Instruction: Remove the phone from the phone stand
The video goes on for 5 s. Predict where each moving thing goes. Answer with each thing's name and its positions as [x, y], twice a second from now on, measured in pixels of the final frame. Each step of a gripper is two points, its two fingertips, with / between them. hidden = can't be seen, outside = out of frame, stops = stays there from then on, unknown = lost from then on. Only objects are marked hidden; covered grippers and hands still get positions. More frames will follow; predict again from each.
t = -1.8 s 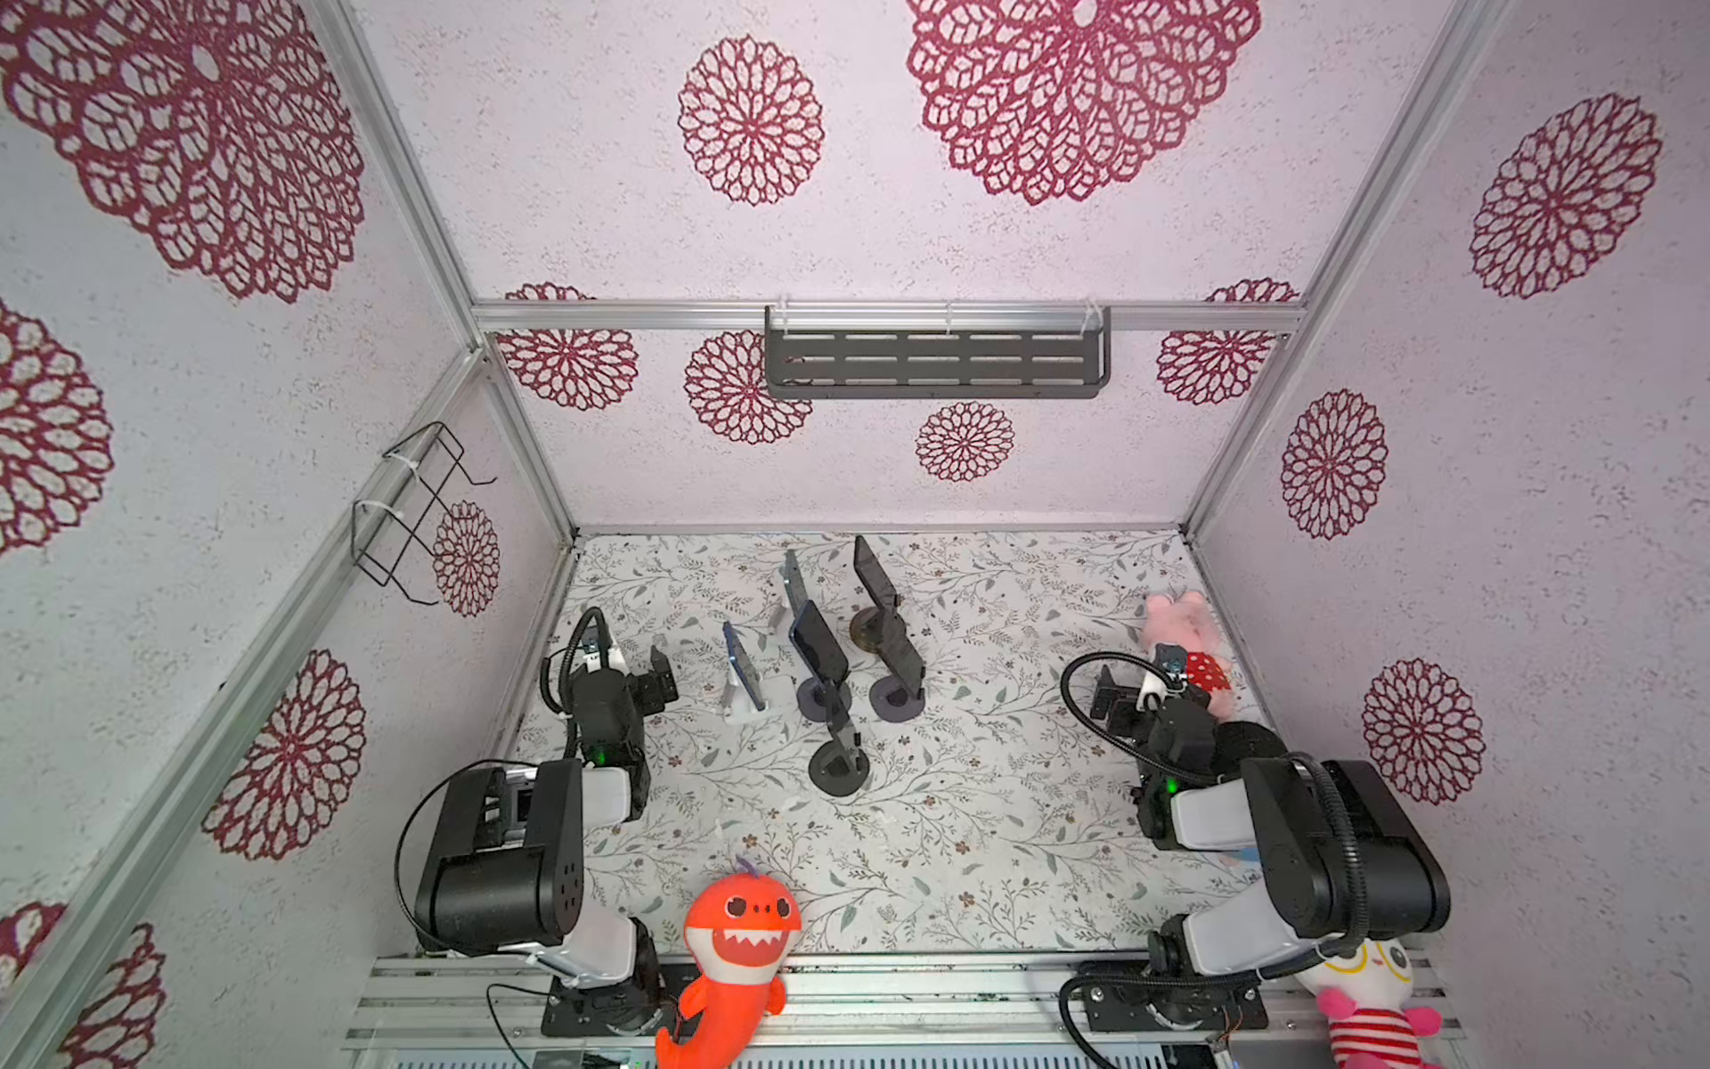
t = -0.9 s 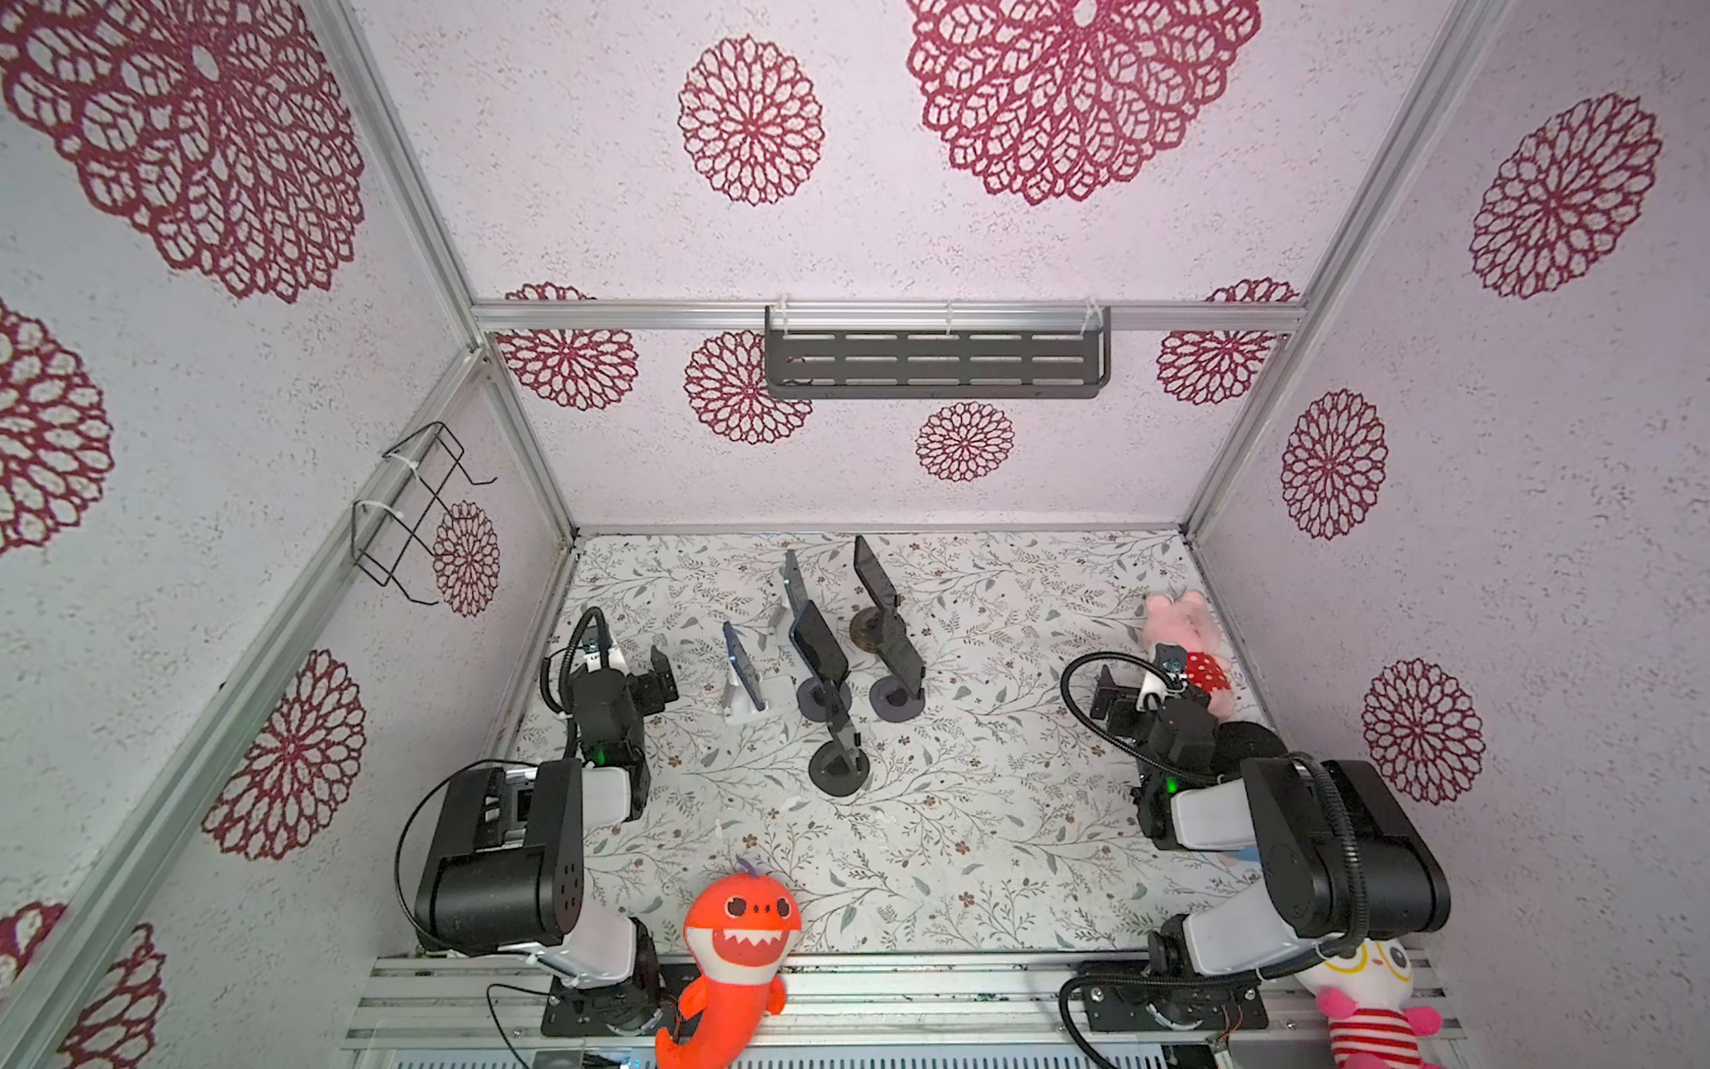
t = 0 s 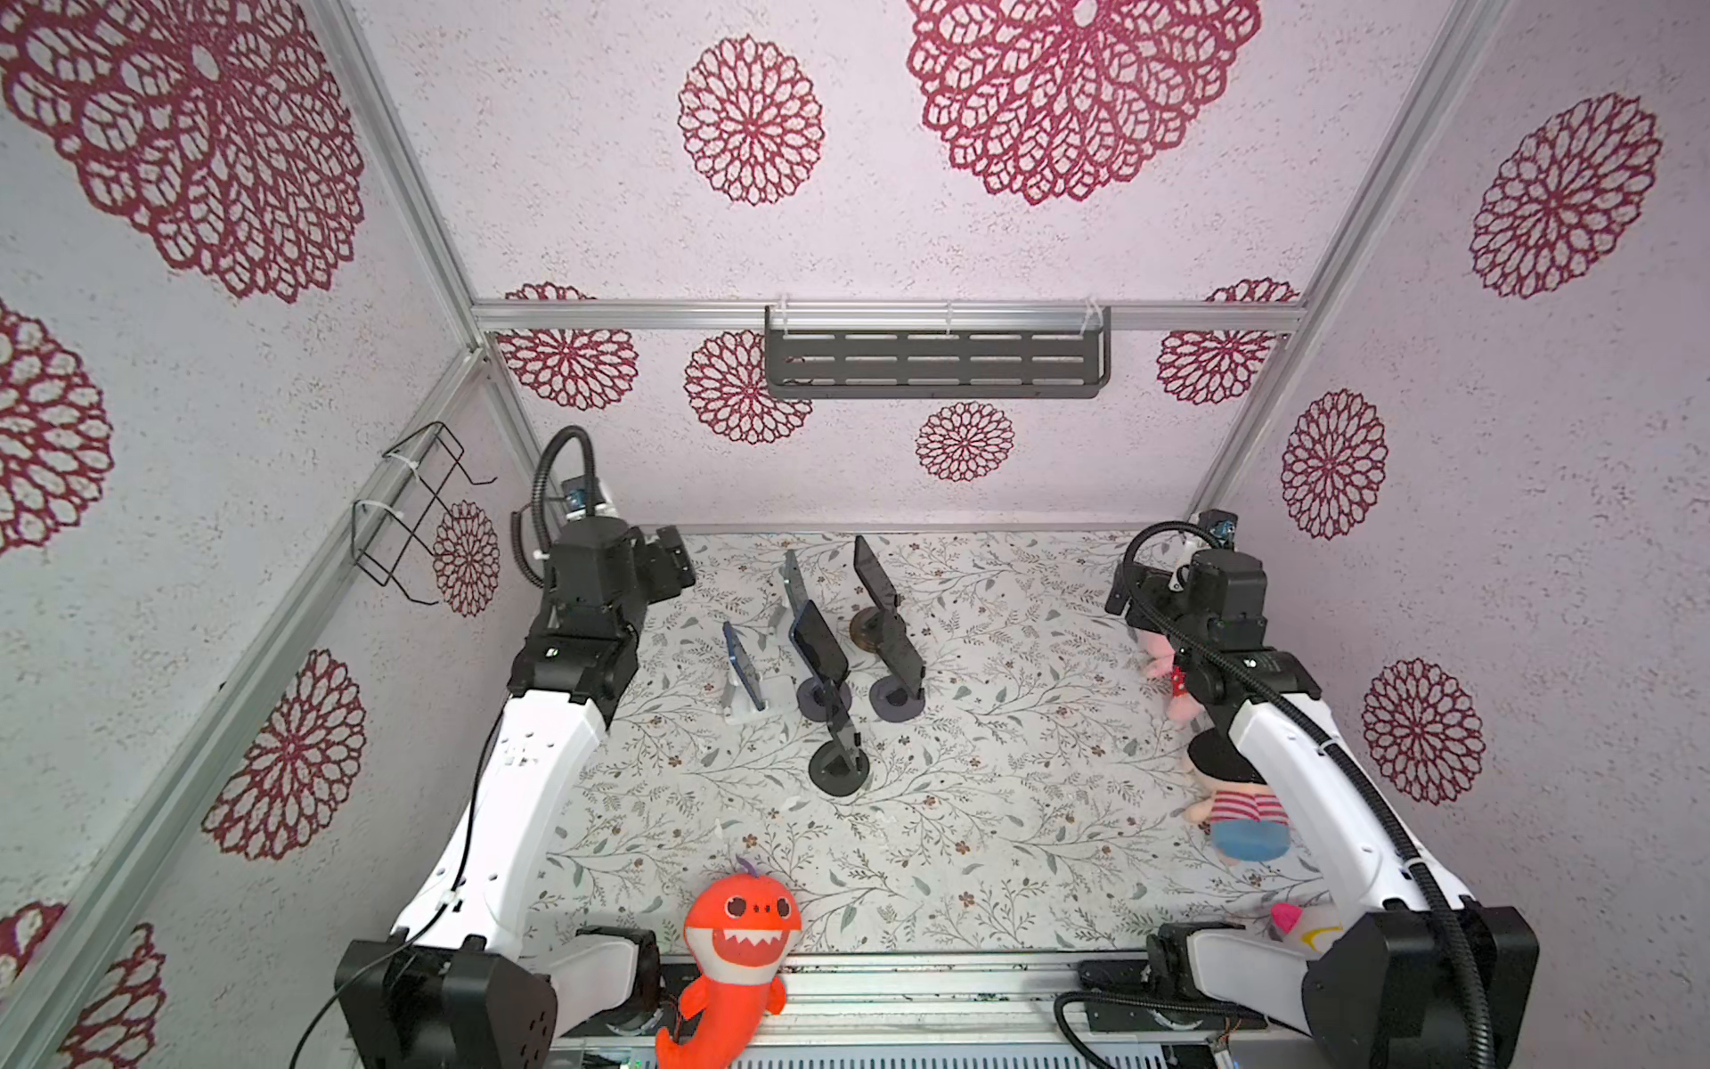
dark phone with blue edge: [743, 665] [743, 665] [743, 665] [743, 665] [743, 648] [772, 605] [835, 587] [891, 611] stops
robot's left gripper: [605, 555]/[672, 533] [698, 611]/[743, 595] [720, 648]/[750, 636] [731, 653]/[742, 649] [733, 647]/[740, 645] [726, 552]/[733, 551] [820, 572]/[824, 569] [861, 593]/[864, 589] stops
robot's right gripper: [1116, 572]/[1189, 590] [1057, 642]/[1123, 656] [1055, 647]/[1121, 661] [1054, 652]/[1121, 664] [1043, 657]/[1109, 666] [1010, 629]/[1065, 618] [969, 622]/[1006, 581] [907, 637]/[931, 580] [887, 655]/[907, 600] [877, 639]/[898, 592] [875, 632]/[895, 592]

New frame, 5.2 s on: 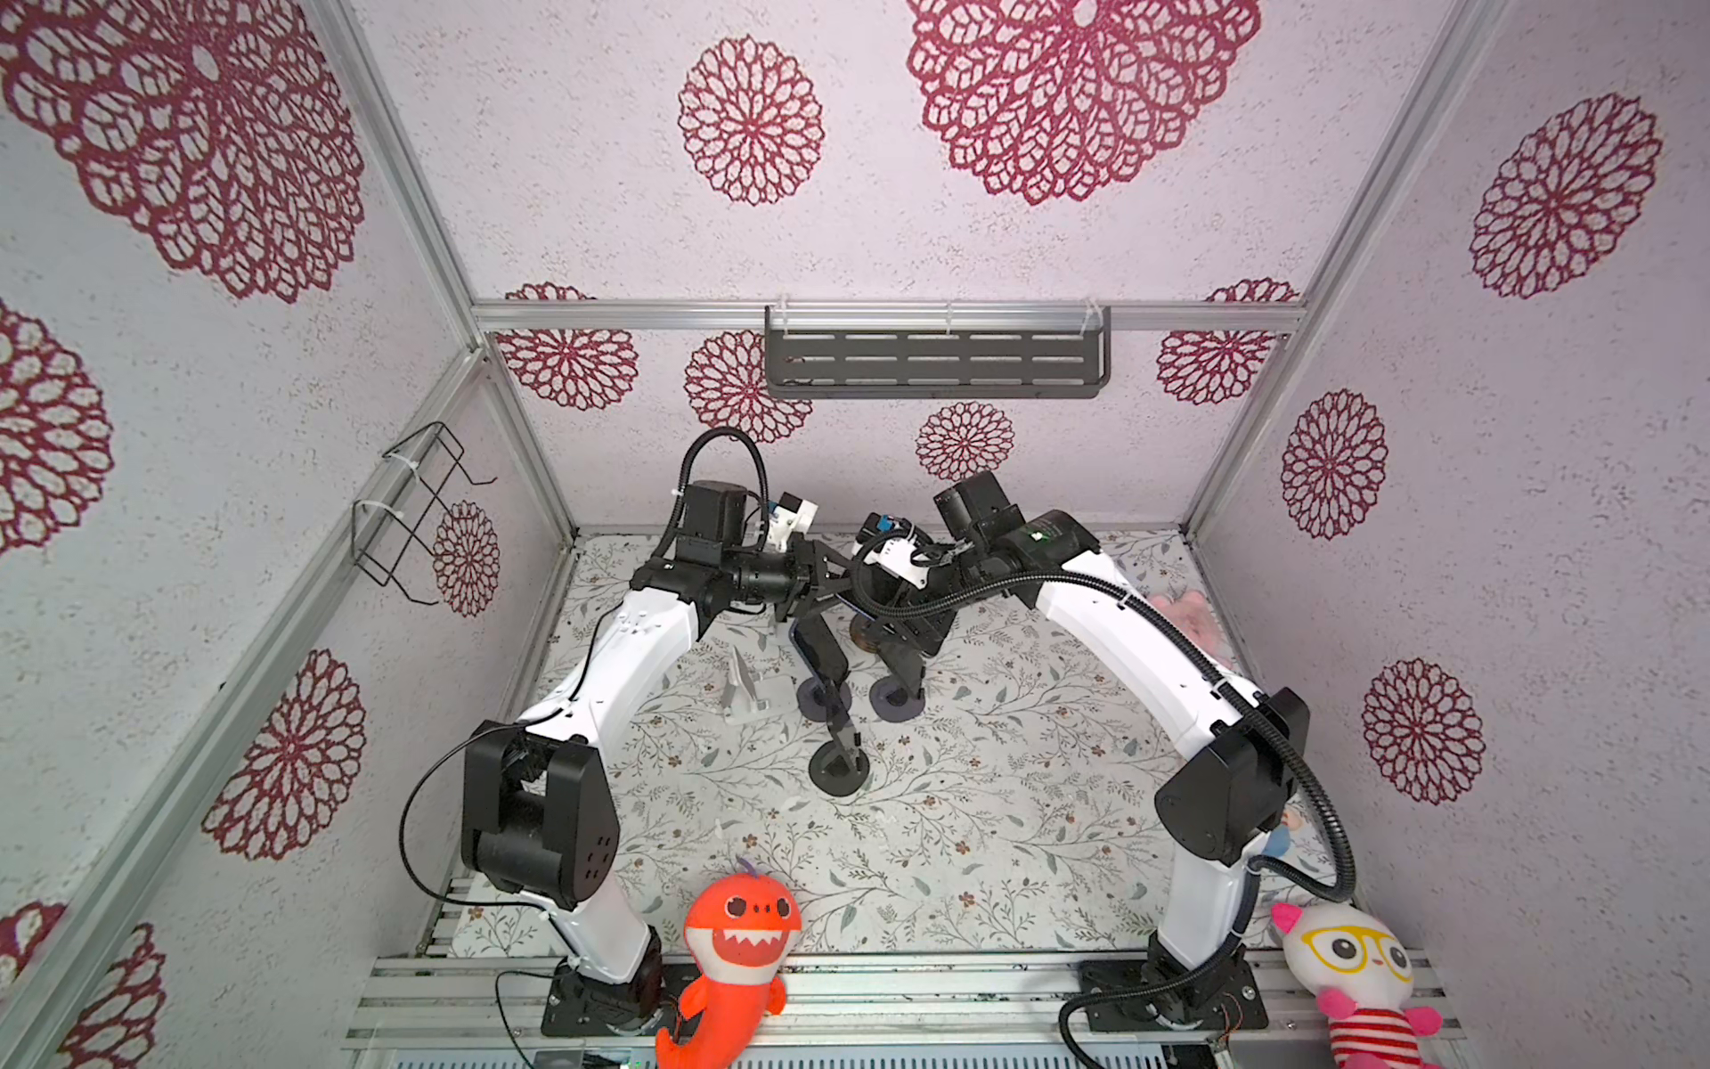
dark phone with blue edge: [898, 609] [923, 602] [992, 578] [982, 593] [962, 607] stops
robot's left gripper: [863, 589]/[871, 577] [839, 578]/[850, 559] [745, 554]/[770, 542] [713, 594]/[744, 585] [703, 592]/[735, 581] [693, 588]/[723, 575] [700, 584]/[728, 569] [700, 585]/[735, 562] [739, 549]/[803, 542] [767, 583]/[804, 581] [777, 575]/[797, 575]
robot's right gripper: [873, 633]/[895, 594] [896, 619]/[928, 588] [971, 571]/[1020, 564] [953, 595]/[997, 594] [936, 606]/[976, 606] [934, 609]/[977, 609] [931, 606]/[979, 606] [953, 589]/[1012, 585] [1016, 666]/[1080, 662] [1038, 669]/[1101, 667] [1037, 672]/[1099, 669]

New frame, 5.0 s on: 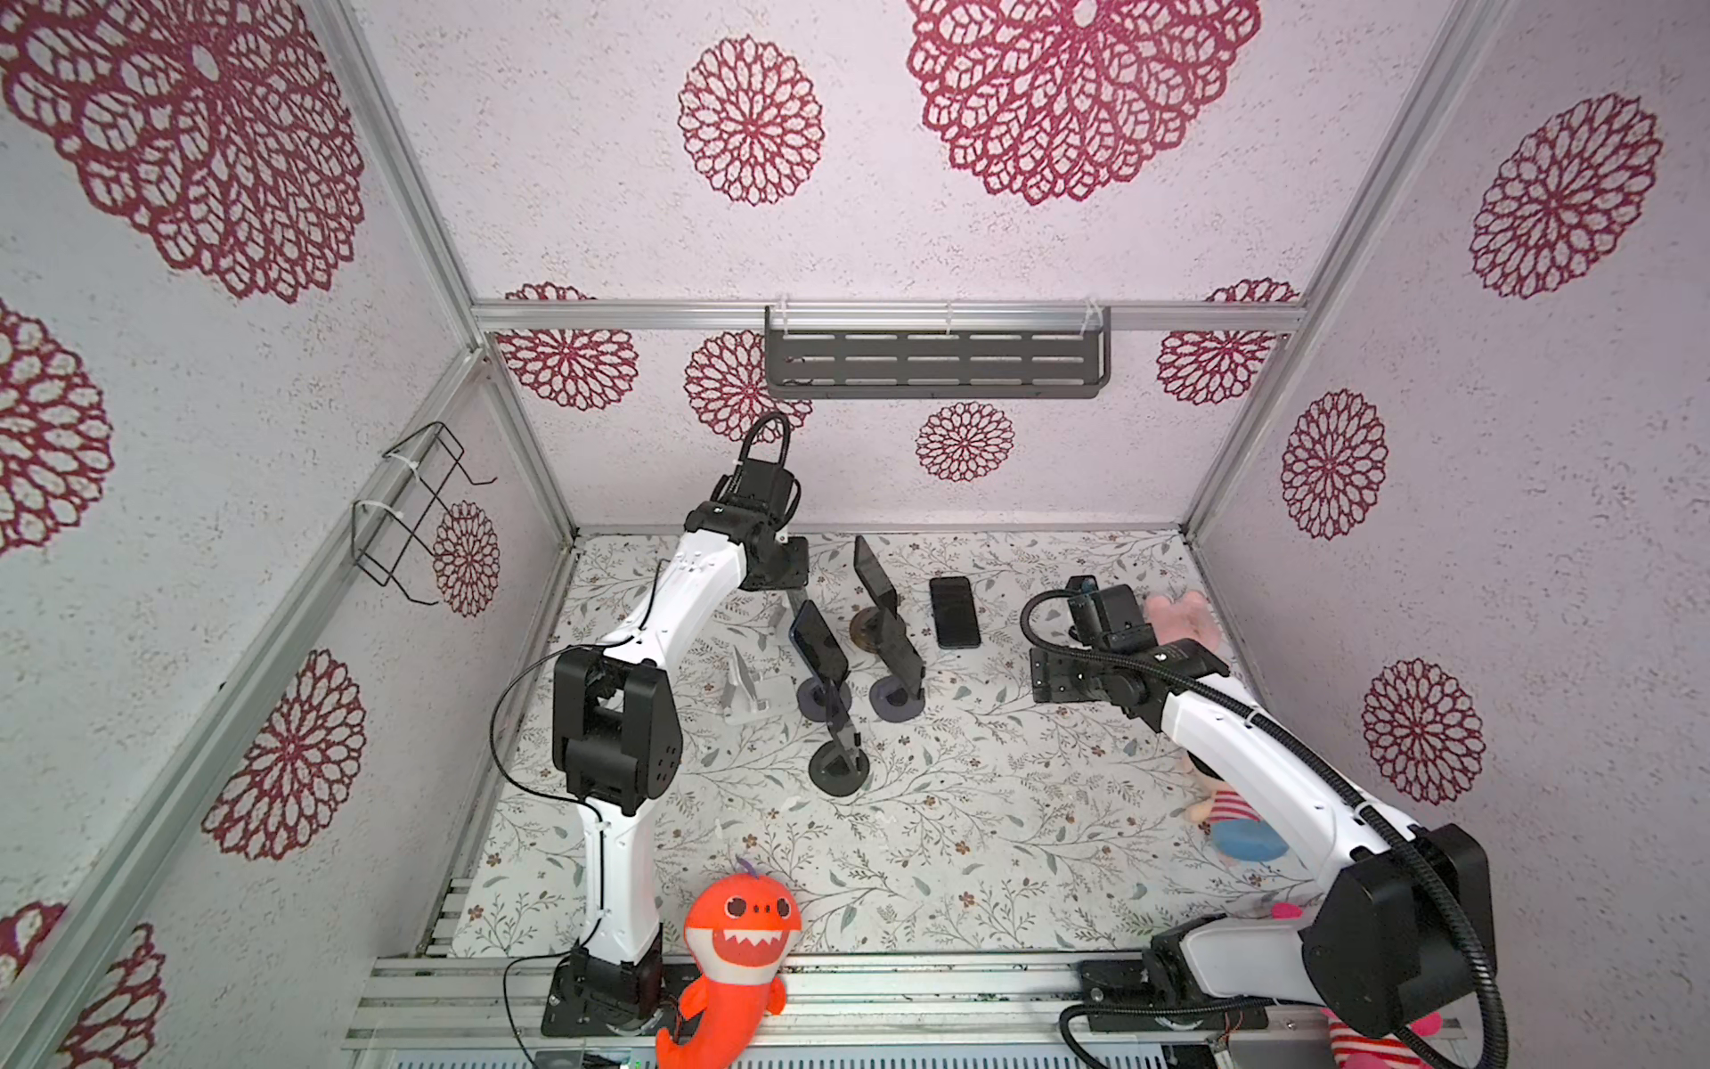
dark phone with grey edge: [796, 585] [796, 585] [796, 582] [776, 556] [724, 520] [740, 548] [801, 578] [850, 602] [863, 612] stops
robot's left gripper: [776, 576]/[797, 575] [787, 578]/[795, 578] [788, 579]/[794, 579] [776, 548]/[782, 548] [684, 497]/[690, 495] [705, 546]/[709, 542] [762, 563]/[765, 559] [817, 592]/[819, 588] [834, 599]/[836, 595] stops
robot's right gripper: [1037, 673]/[1099, 669] [1037, 678]/[1099, 674] [1038, 686]/[1099, 682] [1030, 688]/[1092, 683] [1005, 676]/[1065, 663] [973, 669]/[1024, 636] [928, 658]/[968, 620] [883, 639]/[920, 585] [859, 654]/[890, 597] stops

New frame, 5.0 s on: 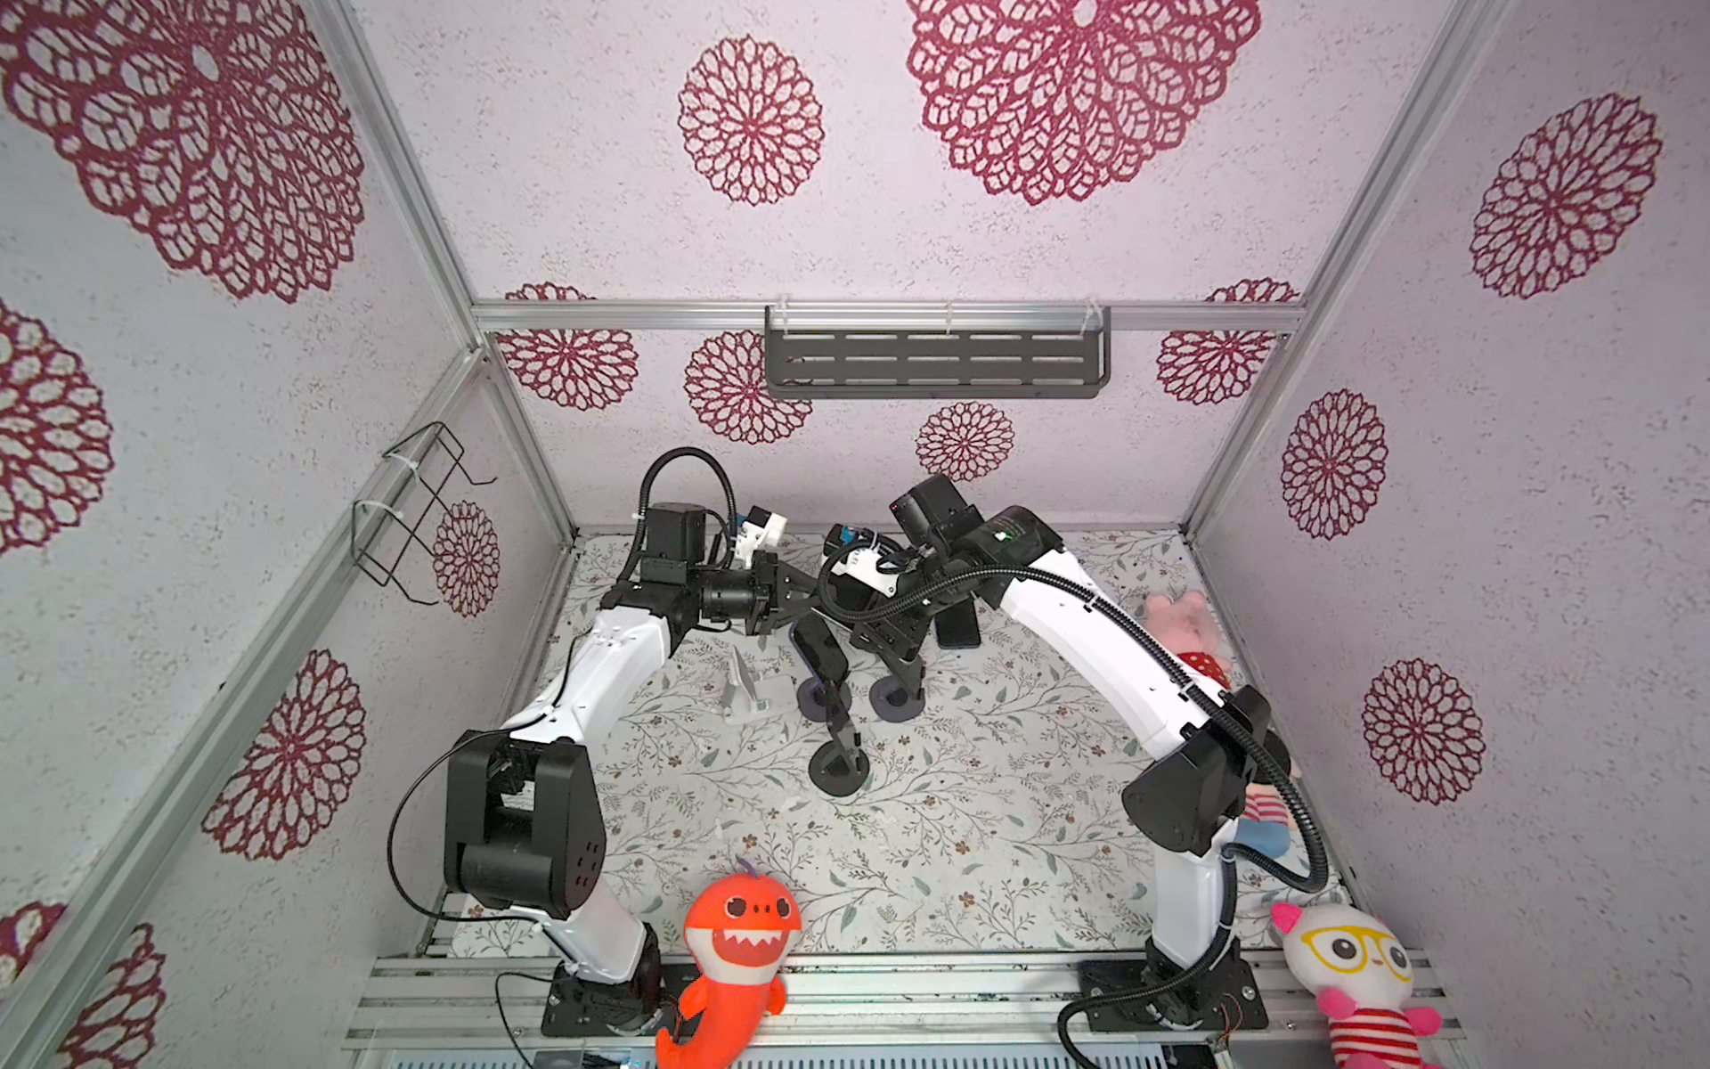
dark phone with grey edge: [866, 612] [866, 612] [886, 601] [957, 581] [1033, 583] [1018, 604] [1012, 605] stops
robot's left gripper: [835, 598]/[836, 594] [833, 598]/[838, 588] [822, 603]/[835, 577] [786, 590]/[801, 561] [747, 591]/[779, 566] [726, 590]/[770, 572] stops
robot's right gripper: [857, 641]/[880, 598] [855, 641]/[879, 599] [857, 630]/[884, 591] [941, 581]/[982, 559] [1012, 581]/[1059, 575] [994, 613]/[1036, 608] [987, 612]/[1027, 608] [985, 615]/[1026, 612] [985, 610]/[1025, 609] stops

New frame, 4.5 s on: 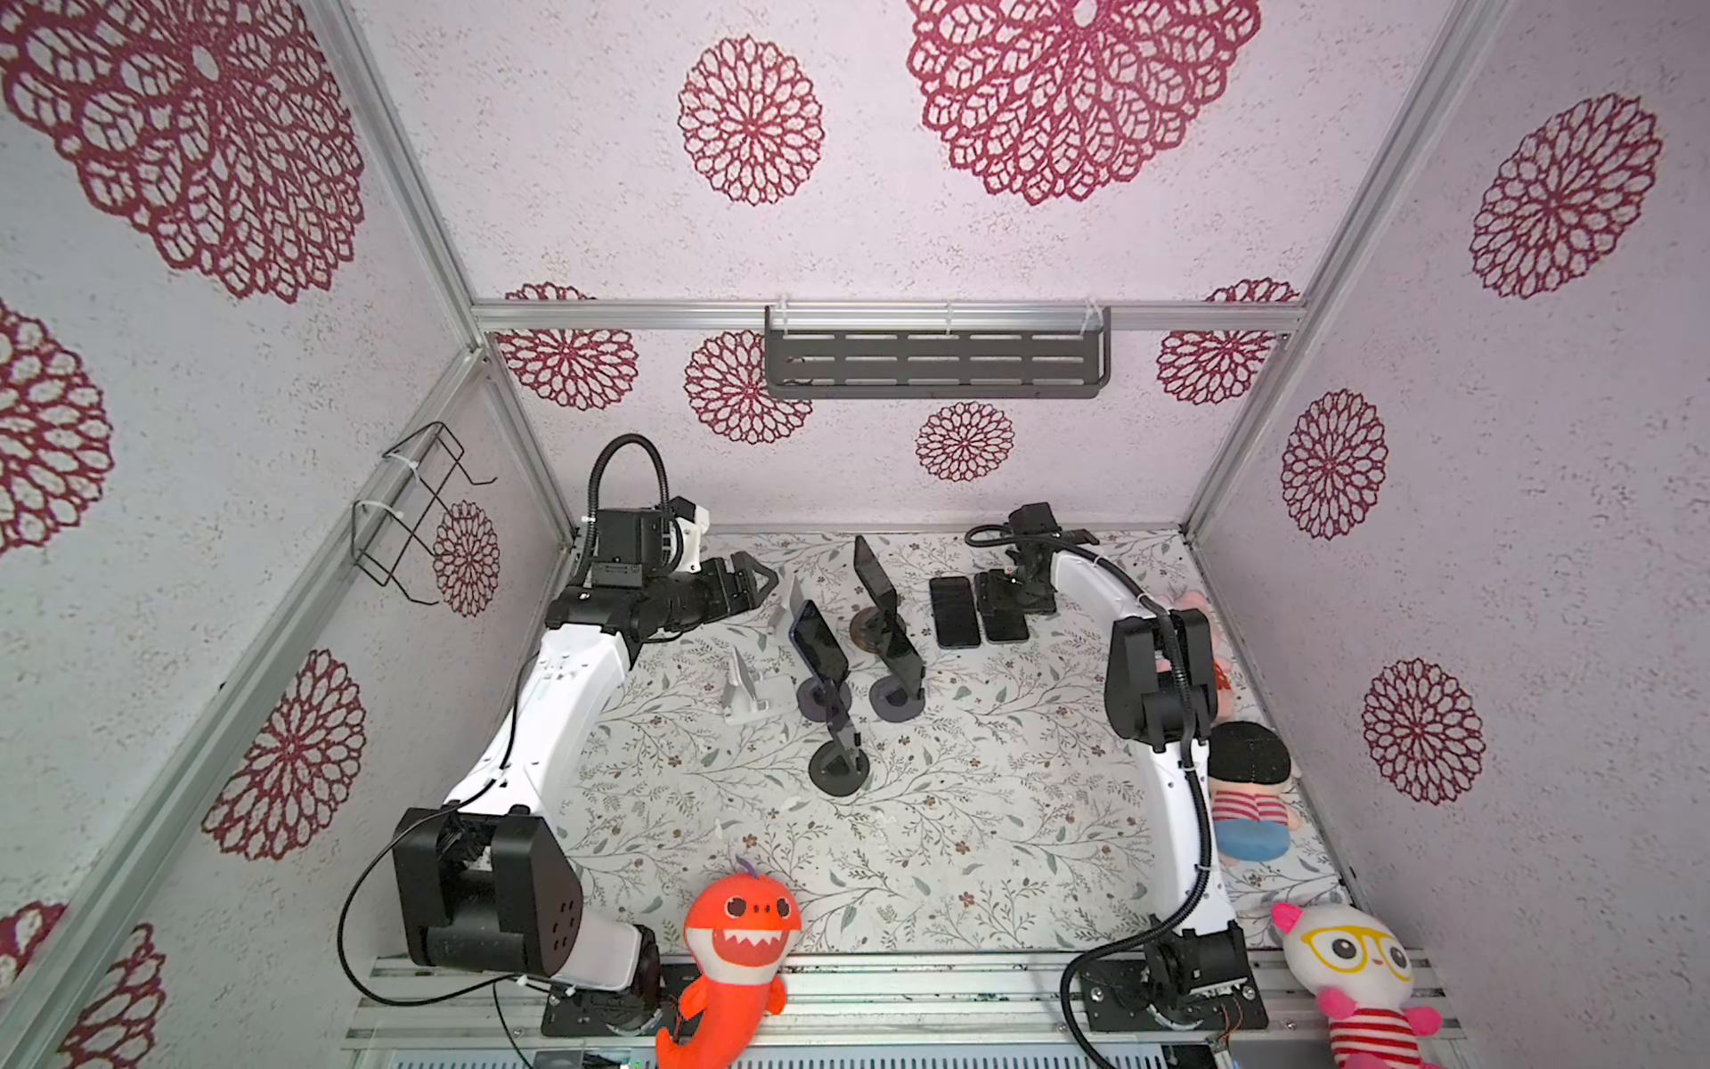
black phone: [820, 641] [820, 641] [820, 641] [820, 641] [820, 641] [820, 641] [820, 641] [820, 641] [820, 641] [819, 628] [819, 593]
robot's left gripper: [730, 597]/[777, 579] [730, 598]/[778, 580] [730, 599]/[778, 581] [734, 601]/[784, 585] [757, 612]/[806, 606] [792, 642]/[829, 642] [799, 650]/[822, 650] [789, 642]/[818, 642] [796, 637]/[807, 637] [797, 635]/[802, 635] [787, 560]/[794, 560]
robot's right gripper: [981, 606]/[1023, 606] [980, 602]/[1019, 606] [978, 601]/[1017, 607] [987, 598]/[1034, 606] [1007, 637]/[1060, 642] [1012, 651]/[1064, 660] [1008, 645]/[1057, 657] [1007, 647]/[1056, 658] [1006, 649]/[1055, 660] [1013, 649]/[1064, 657] [1023, 622]/[1077, 616]

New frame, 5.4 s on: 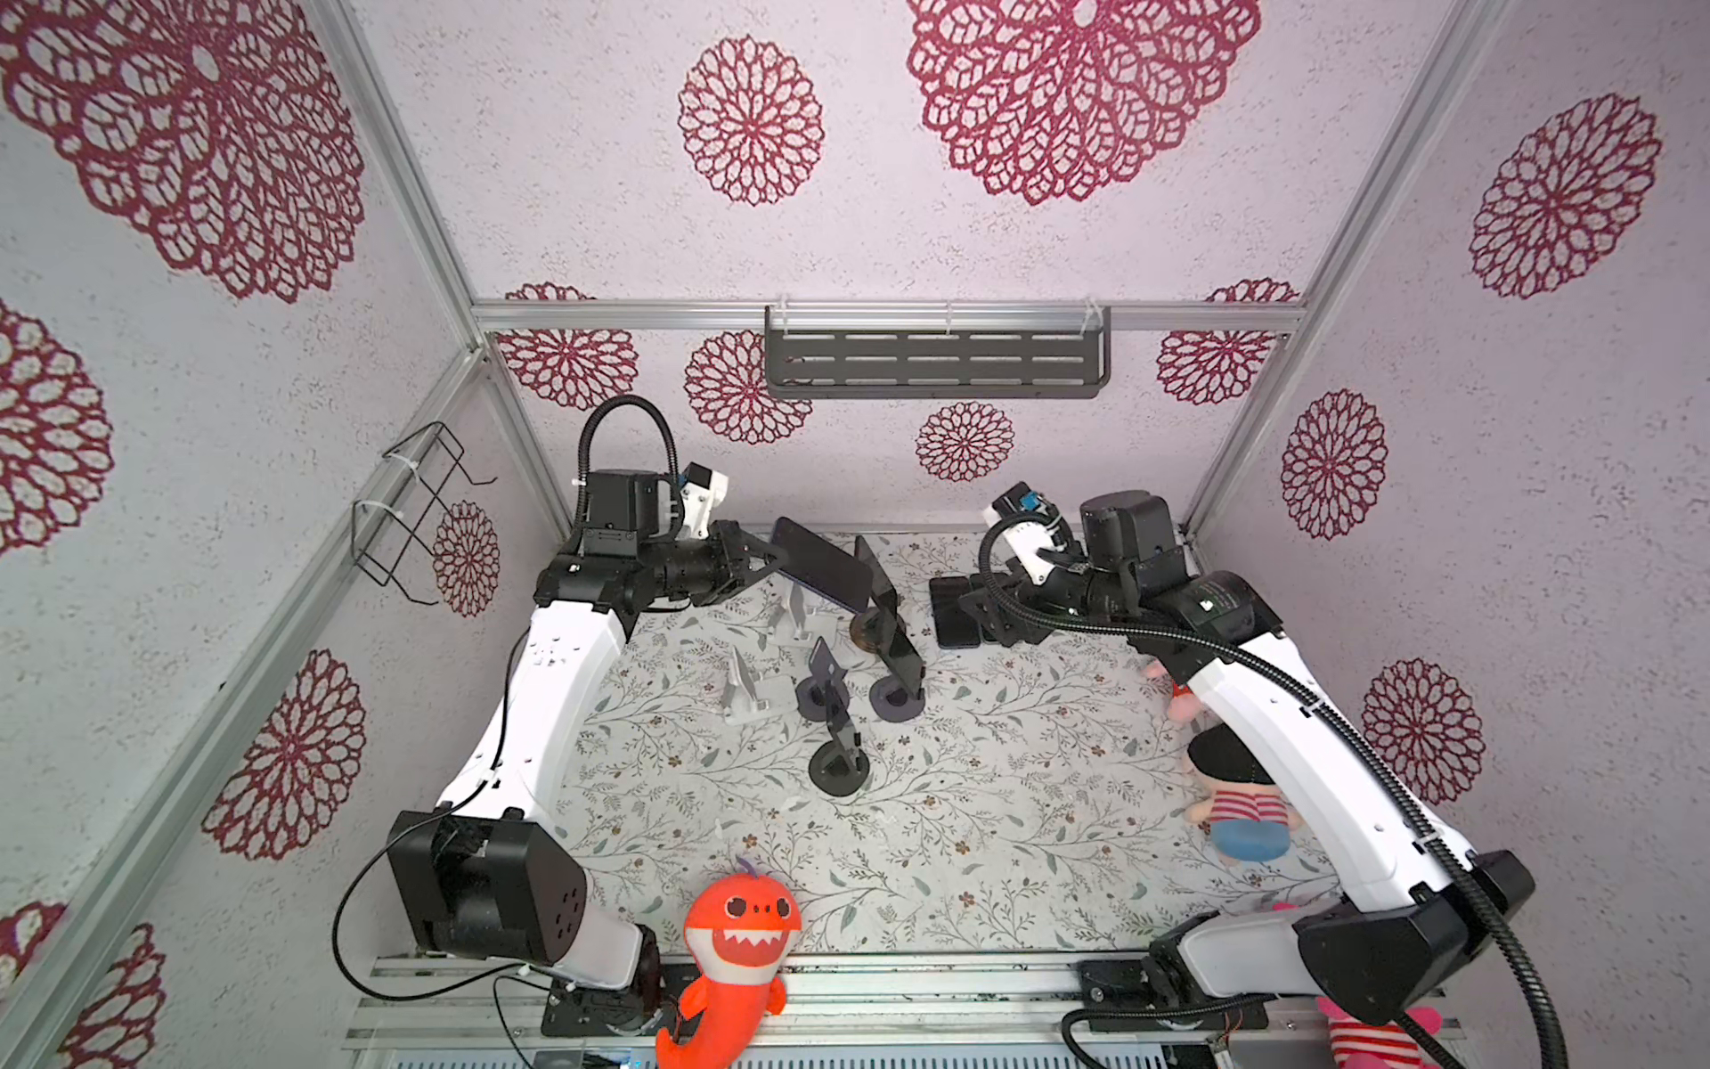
black phone: [820, 564] [850, 596] [854, 587] [856, 587] [858, 589] [860, 591] [892, 577] [924, 564] [1052, 557] [1059, 605] [1053, 609]
robot's left gripper: [785, 560]/[788, 557] [807, 591]/[809, 588] [809, 581]/[811, 577] [816, 582]/[817, 578] [819, 584]/[820, 580] [819, 584]/[820, 579] [815, 589]/[823, 568] [811, 594]/[822, 569] [800, 603]/[817, 579] [772, 606]/[794, 583] [770, 610]/[793, 589]
robot's right gripper: [963, 602]/[1008, 567] [881, 614]/[914, 561] [857, 611]/[886, 556] [841, 621]/[866, 570] [840, 614]/[860, 573] [840, 615]/[859, 575] [841, 614]/[863, 578] [901, 569]/[936, 546] [1036, 559]/[1083, 553] [1034, 616]/[1077, 612] [1031, 603]/[1071, 601]

